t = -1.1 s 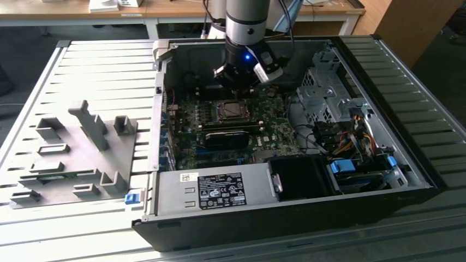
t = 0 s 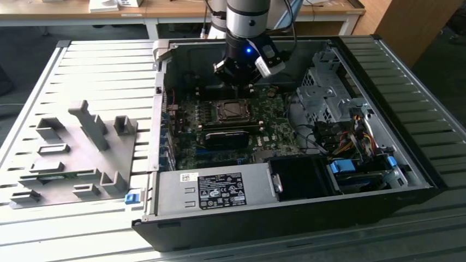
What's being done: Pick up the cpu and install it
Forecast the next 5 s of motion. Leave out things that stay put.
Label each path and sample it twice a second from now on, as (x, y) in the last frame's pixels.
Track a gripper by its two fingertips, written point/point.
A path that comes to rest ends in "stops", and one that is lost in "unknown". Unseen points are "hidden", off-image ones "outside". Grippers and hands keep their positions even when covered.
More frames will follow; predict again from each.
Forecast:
gripper: (239, 100)/(239, 100) (239, 101)/(239, 101) (240, 103)/(240, 103) (240, 105)/(240, 105) (240, 106)/(240, 106) (241, 105)/(240, 105) (241, 106)/(241, 106) (241, 108)/(241, 108) (242, 109)/(241, 109) (242, 111)/(241, 111) (238, 113)/(238, 113)

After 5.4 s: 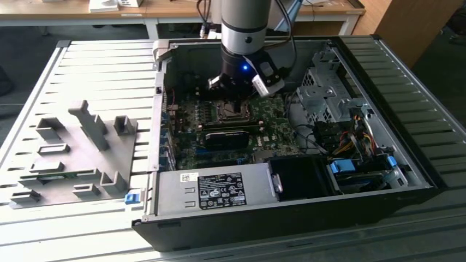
gripper: (236, 115)/(236, 115) (235, 117)/(234, 117) (231, 118)/(230, 118) (230, 121)/(229, 121) (229, 123)/(228, 123) (228, 124)/(228, 124) (227, 126)/(227, 126) (225, 126)/(225, 126) stops

